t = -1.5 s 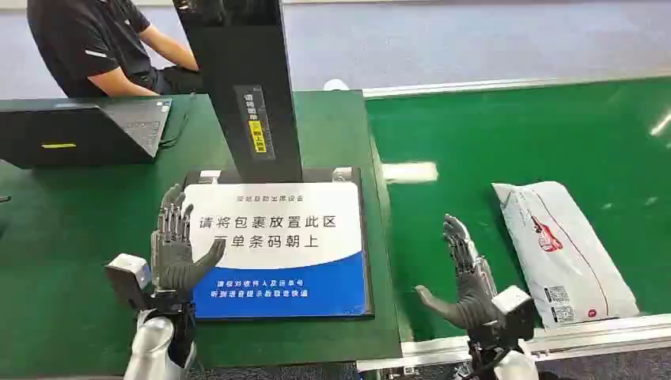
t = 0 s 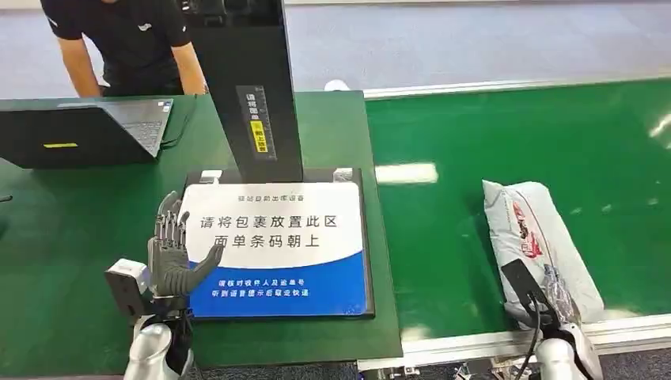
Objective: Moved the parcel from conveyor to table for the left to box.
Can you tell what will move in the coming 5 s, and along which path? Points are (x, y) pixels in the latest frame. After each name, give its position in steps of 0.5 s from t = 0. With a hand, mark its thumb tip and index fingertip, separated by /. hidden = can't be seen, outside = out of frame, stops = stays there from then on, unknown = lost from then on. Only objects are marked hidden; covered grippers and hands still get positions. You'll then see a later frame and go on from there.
white plastic parcel with red print: (541, 253) (534, 253) (527, 252) (512, 230) (503, 212) (442, 210) (336, 225) (292, 233) stops
flat white mailer bag: hidden hidden hidden (71, 45) (92, 68) (122, 92) (136, 93) hidden hidden hidden hidden
left robot hand: (221, 244)/(187, 213) (220, 245)/(187, 213) (222, 245)/(189, 213) (221, 243)/(186, 212) (221, 242)/(186, 209) (222, 239)/(186, 204) (225, 234)/(190, 197) (231, 230)/(198, 193) (234, 232)/(202, 194) (236, 239)/(203, 201) (264, 254)/(250, 214)
right robot hand: (506, 305)/(546, 266) (501, 294)/(539, 267) (510, 291)/(539, 270) (516, 278)/(542, 250) (516, 269)/(541, 238) (460, 261)/(474, 232) (367, 255)/(361, 229) (335, 255)/(320, 231) (341, 265)/(325, 213) (345, 273)/(320, 238) (368, 275)/(349, 249)

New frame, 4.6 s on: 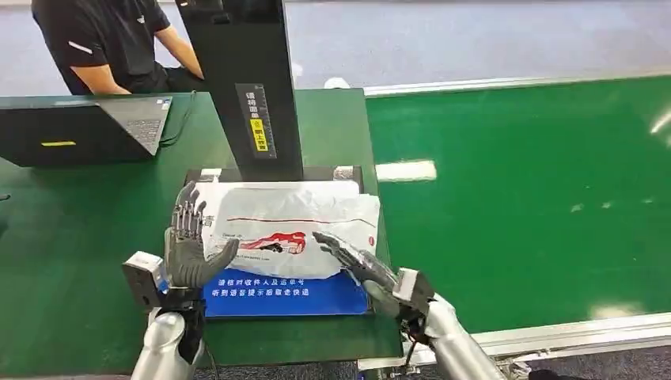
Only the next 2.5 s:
white plastic parcel with red print: (294, 233) (292, 234) (287, 234) (272, 237) (200, 244) (93, 252)
flat white mailer bag: hidden hidden (92, 93) hidden hidden (120, 65)
left robot hand: (236, 240)/(203, 203) (268, 252)/(262, 217) (265, 249)/(267, 226) (239, 252)/(240, 235) (164, 264)/(162, 247) (59, 279)/(49, 261)
right robot hand: (346, 274)/(319, 246) (372, 275)/(353, 249) (380, 278)/(359, 252) (383, 280)/(361, 255) (390, 286)/(367, 258) (398, 293)/(374, 260)

